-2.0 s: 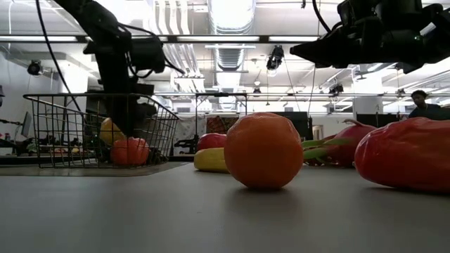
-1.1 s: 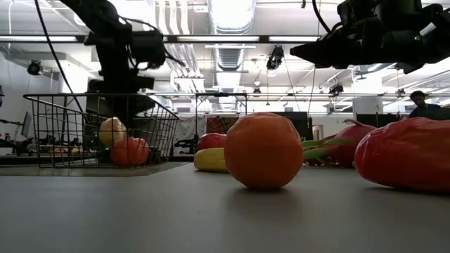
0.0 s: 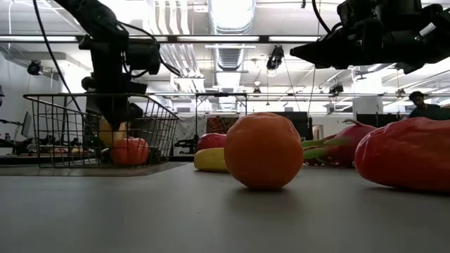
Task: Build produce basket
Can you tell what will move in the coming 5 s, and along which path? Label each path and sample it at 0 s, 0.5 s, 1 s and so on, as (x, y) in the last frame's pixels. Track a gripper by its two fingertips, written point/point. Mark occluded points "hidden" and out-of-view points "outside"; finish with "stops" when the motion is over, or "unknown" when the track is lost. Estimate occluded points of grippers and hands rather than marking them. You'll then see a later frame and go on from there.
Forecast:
robot's left gripper: (116, 125)/(116, 125) (122, 122)/(122, 122) (147, 85)/(147, 86) (166, 31)/(166, 31) (183, 26)/(184, 25) (201, 34)/(209, 29) (215, 68)/(222, 69) (221, 92)/(228, 94) (222, 90)/(229, 92) (218, 92)/(227, 95) (211, 124)/(217, 130)
robot's right gripper: (292, 49)/(291, 50) (292, 49)/(291, 50) (293, 52)/(291, 53) (280, 55)/(278, 60) (255, 67)/(255, 72) (269, 88)/(266, 92) (280, 88)/(275, 91) (297, 65)/(291, 70) (297, 68)/(291, 73) stops

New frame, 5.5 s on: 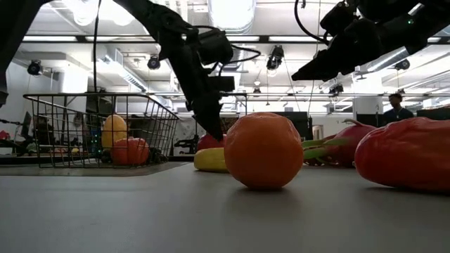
red apple: (214, 148) (214, 148) (220, 135) (206, 65) (139, 72) (122, 95) (105, 117) (101, 129) (98, 140) (96, 148) (96, 148)
robot's left gripper: (213, 133)/(219, 138) (213, 135)/(218, 140) (219, 121)/(224, 124) (200, 57)/(204, 50) (139, 64)/(145, 59) (106, 81)/(115, 79) (101, 105)/(116, 108) (97, 121)/(112, 128) (96, 128)/(112, 139) (96, 128)/(112, 140) (113, 114)/(126, 123)

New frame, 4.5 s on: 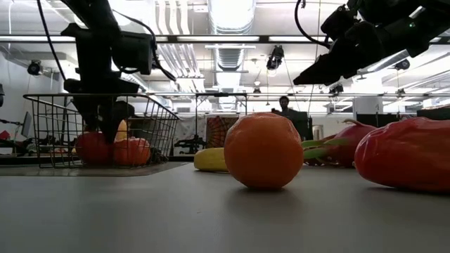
robot's left gripper: (96, 128)/(112, 140) (113, 114)/(126, 123) (146, 80)/(157, 79) (166, 46)/(172, 43) (168, 49)/(173, 50) (164, 43)/(169, 43) (161, 38)/(166, 37) (161, 39)/(166, 37) (161, 39)/(166, 37) (158, 33)/(164, 30) (149, 23)/(153, 16)
robot's right gripper: (299, 74)/(293, 79) (299, 74)/(294, 79) (286, 64)/(285, 72) (249, 65)/(253, 73) (245, 103)/(262, 105) (239, 125)/(255, 123) (239, 131)/(256, 129) (244, 133)/(251, 132) (247, 133)/(247, 133) (244, 121)/(244, 121) (230, 79)/(230, 79)

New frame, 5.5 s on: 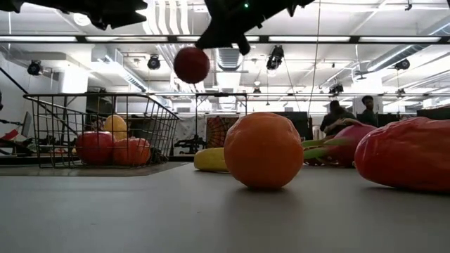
dark red pomegranate: (192, 65) (165, 54) (142, 71) (131, 105) (127, 120) (119, 126) (99, 140) (89, 145) stops
robot's left gripper: (141, 14)/(143, 4) (130, 10)/outside (128, 8)/outside (128, 8)/outside (127, 8)/outside (127, 8)/outside (127, 8)/outside (128, 10)/outside stops
robot's right gripper: (196, 43)/(196, 43) (175, 34)/(175, 34) (155, 49)/(155, 49) (138, 84)/(138, 84) (131, 94)/(131, 94) (131, 96)/(131, 96) (128, 94)/(133, 97) (148, 68)/(152, 73) (191, 66)/(192, 73) (226, 99)/(227, 109) (242, 144)/(243, 150)

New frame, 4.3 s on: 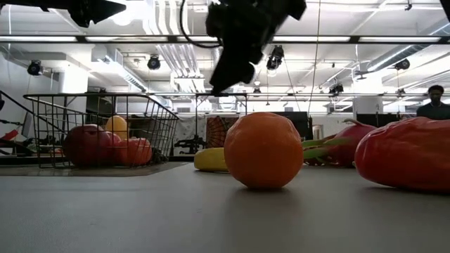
yellow banana: (238, 160) (238, 160) (236, 160) (235, 160) (220, 117) (210, 64) (210, 33) (210, 32) (210, 34) (202, 39) (149, 65)
robot's left gripper: (128, 10)/outside (128, 11)/outside (129, 12)/outside (129, 12)/outside (132, 15)/(132, 2) (148, 12)/outside (184, 26)/(183, 5) (201, 16)/outside (201, 8)/(200, 0) (196, 12)/(196, 5) (151, 45)/(154, 42)
robot's right gripper: (213, 84)/(213, 92) (243, 130)/(245, 139) (241, 157)/(242, 159) (244, 159)/(244, 159) (236, 128)/(236, 129) (209, 53)/(210, 54) (212, 28)/(213, 30) (212, 30)/(213, 32) (212, 31)/(214, 36) (223, 12)/(225, 28) (241, 23)/(244, 36)

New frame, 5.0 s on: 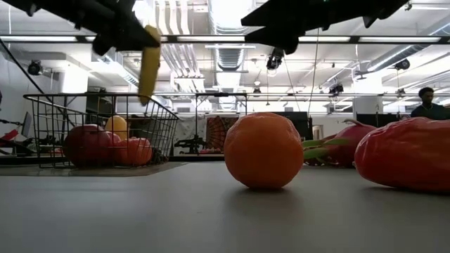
yellow banana: (149, 65) (143, 100) (141, 116) (140, 121) (139, 124) (134, 125) (129, 125) stops
robot's left gripper: (151, 45)/(154, 42) (150, 80)/(155, 77) (153, 95)/(157, 92) (152, 98)/(159, 94) (152, 92)/(160, 87) (144, 80)/(150, 76) (148, 50)/(150, 49) (140, 39)/(142, 37) (138, 40)/(140, 38) (138, 40)/(140, 39) (134, 37)/(136, 34)
robot's right gripper: (241, 23)/(244, 36) (242, 29)/(246, 41) (242, 30)/(246, 42) (242, 31)/(246, 43) (244, 38)/(249, 50) (244, 39)/(250, 52) (275, 77)/(288, 84) (307, 118)/(311, 116) (326, 149)/(323, 142) (329, 163)/(326, 156) (320, 148)/(320, 147)

